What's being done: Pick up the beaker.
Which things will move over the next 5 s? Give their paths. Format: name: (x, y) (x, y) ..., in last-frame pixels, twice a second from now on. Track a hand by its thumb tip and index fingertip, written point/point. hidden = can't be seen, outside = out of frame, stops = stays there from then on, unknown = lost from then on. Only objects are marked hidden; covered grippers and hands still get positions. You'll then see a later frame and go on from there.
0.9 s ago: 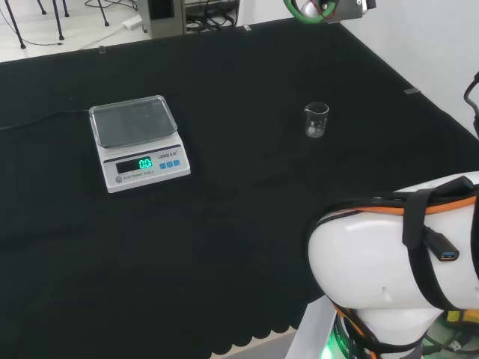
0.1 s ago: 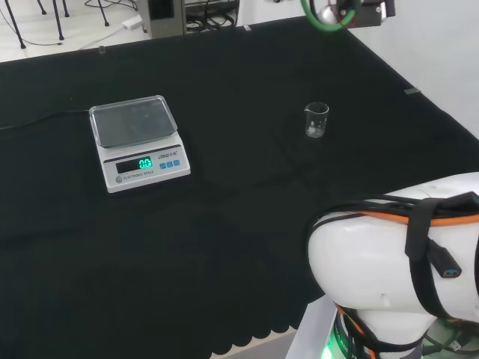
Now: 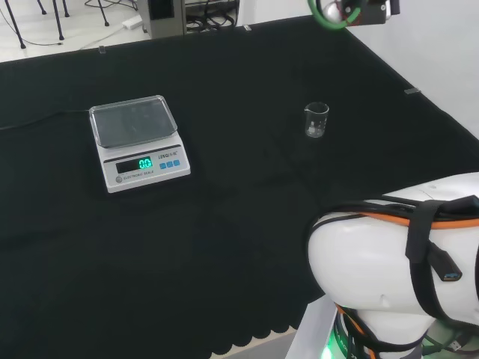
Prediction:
robot hand: outside outside (267, 34)/(275, 6) (269, 46)/(277, 20) (275, 55)/(282, 31) (281, 63)/(288, 42) (286, 73)/(292, 54) (295, 78)/(300, 59) (301, 94)/(307, 70) (300, 111)/(306, 82) (305, 122)/(309, 95)

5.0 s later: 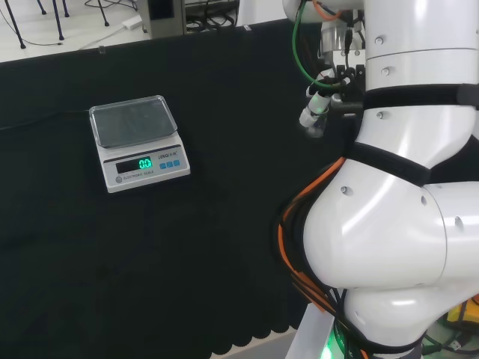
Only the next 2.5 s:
small glass beaker: (316, 120) (315, 120) (315, 120) (314, 114) (312, 100) (311, 86)
robot hand: (305, 122)/(309, 95) (307, 124)/(308, 101) (309, 125)/(307, 107) (309, 121)/(306, 104) (308, 107)/(305, 90) (307, 93)/(303, 75)

